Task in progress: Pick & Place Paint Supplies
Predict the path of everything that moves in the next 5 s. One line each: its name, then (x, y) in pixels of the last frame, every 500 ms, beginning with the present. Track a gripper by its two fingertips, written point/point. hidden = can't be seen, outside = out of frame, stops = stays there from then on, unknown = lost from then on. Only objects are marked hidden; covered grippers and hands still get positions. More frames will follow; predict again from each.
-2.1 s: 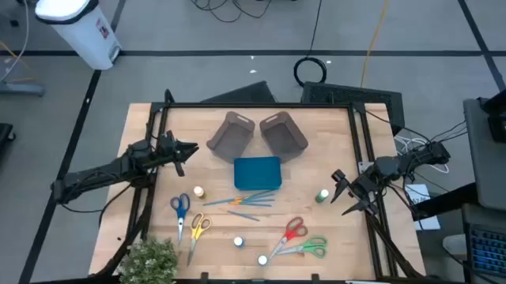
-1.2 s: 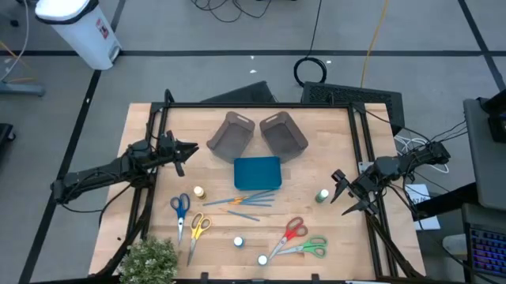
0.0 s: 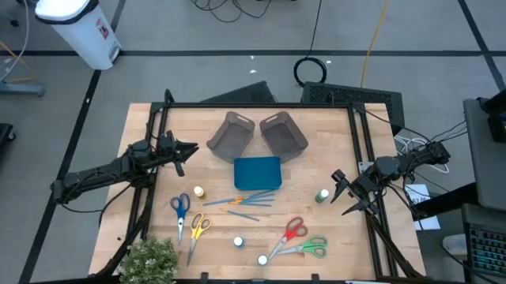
robot's right gripper: (338, 216)/(329, 206) (338, 216)/(329, 206) (338, 216)/(329, 206) (341, 215)/(331, 204) (352, 209)/(341, 198) (344, 202)/(334, 190) (313, 221)/(304, 204) (325, 198)/(326, 182) (325, 200)/(325, 186) (323, 200)/(323, 187) (323, 197)/(323, 192)

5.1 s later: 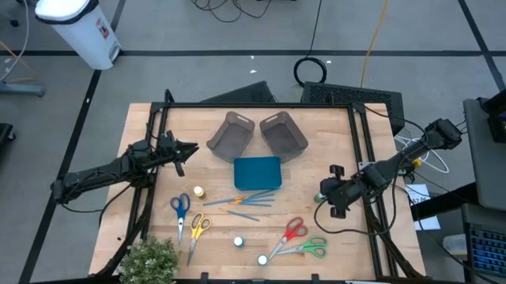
green paint bottle: (320, 196) (300, 192) (283, 167) (274, 142) (268, 127) (267, 127) stops
robot's right gripper: (322, 197)/(322, 192) (303, 195)/(303, 189) (285, 162)/(285, 156) (275, 122)/(277, 118) (270, 126)/(271, 122) (265, 125)/(266, 121) (266, 130)/(267, 126) (265, 132)/(267, 124) (271, 124)/(274, 115) (293, 127)/(296, 117) (316, 137)/(319, 127)

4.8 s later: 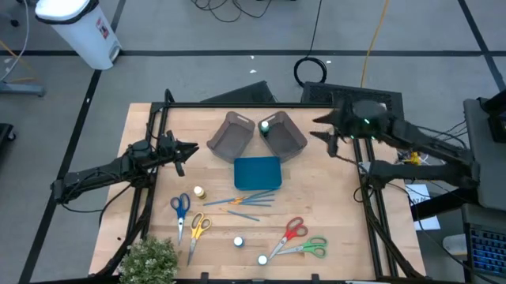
robot's left gripper: (198, 145)/(199, 148) (198, 145)/(199, 148) (195, 139)/(196, 143) (193, 136)/(192, 138) (194, 141)/(194, 144) (200, 149)/(199, 153) (196, 167)/(197, 178) (191, 189)/(193, 199) (197, 191)/(198, 200) (204, 184)/(205, 194) (208, 184)/(208, 195)
robot's right gripper: (310, 132)/(312, 122) (321, 138)/(324, 128) (321, 138)/(323, 128) (321, 138)/(323, 128) (319, 138)/(323, 128) (316, 136)/(320, 125) (313, 137)/(316, 127) (312, 144)/(313, 133) stops

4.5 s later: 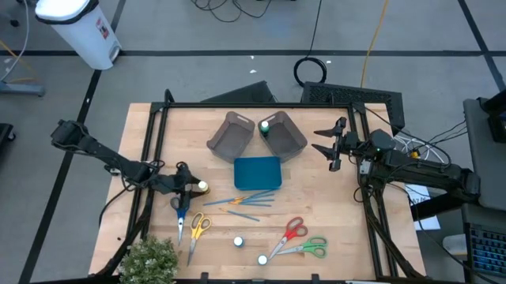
yellow paint bottle: (204, 188) (206, 185) (208, 183) (224, 176) (259, 163) (277, 157) (281, 156) (283, 153) (284, 150) (287, 136) (286, 122)
robot's left gripper: (204, 184)/(205, 194) (208, 184)/(208, 195) (213, 187)/(214, 193) (231, 178)/(231, 184) (265, 159)/(267, 165) (282, 156)/(284, 162) (282, 158)/(283, 164) (282, 158)/(283, 164) (280, 154)/(282, 162) (270, 148)/(273, 160) (258, 138)/(260, 151)
robot's right gripper: (312, 144)/(313, 133) (312, 144)/(313, 133) (312, 144)/(313, 133) (312, 143)/(314, 133) (311, 143)/(313, 133) (300, 151)/(300, 134) (281, 163)/(281, 147) (280, 159)/(280, 150) (280, 156)/(280, 151) (288, 135)/(289, 130) (287, 119)/(289, 116)

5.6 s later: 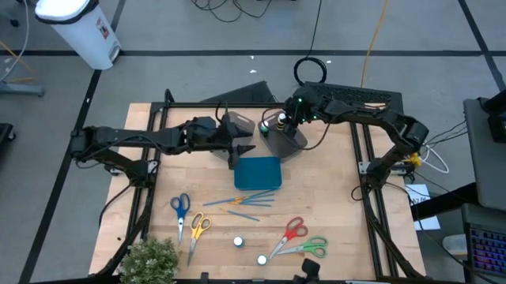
robot's left gripper: (253, 134)/(255, 146) (253, 136)/(256, 147) (253, 136)/(256, 147) (253, 136)/(256, 147) (254, 135)/(257, 146) (256, 135)/(259, 146) (261, 142)/(263, 154) (261, 142)/(263, 154) (261, 142)/(263, 154) (252, 177)/(250, 187) (198, 201)/(207, 208)
robot's right gripper: (280, 120)/(282, 116) (279, 123)/(281, 118) (282, 120)/(286, 111) (299, 134)/(302, 124) (301, 157)/(301, 146) (301, 161)/(300, 149) (301, 159)/(301, 147) (306, 177)/(302, 165) (312, 185)/(305, 174) (312, 185)/(305, 174) (306, 176)/(301, 164)

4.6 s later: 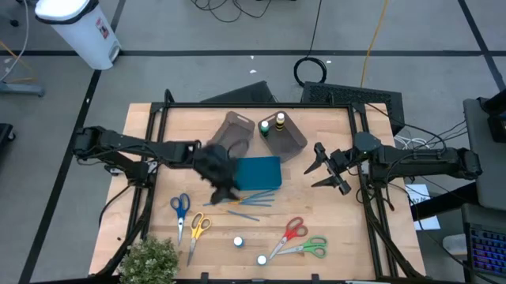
blue-handled scissors: (180, 213) (180, 213) (180, 213) (180, 213) (180, 214) hidden hidden hidden hidden hidden (227, 142)
robot's left gripper: (240, 192)/(239, 201) (195, 197)/(205, 202) (185, 197)/(196, 197) (182, 200)/(193, 200) (180, 200)/(190, 199) (186, 196)/(187, 196) (205, 181)/(206, 181) (228, 144)/(229, 145) (233, 113)/(234, 114) (243, 118)/(244, 118) (247, 127)/(248, 128)
robot's right gripper: (311, 185)/(305, 174) (306, 175)/(302, 163) stops

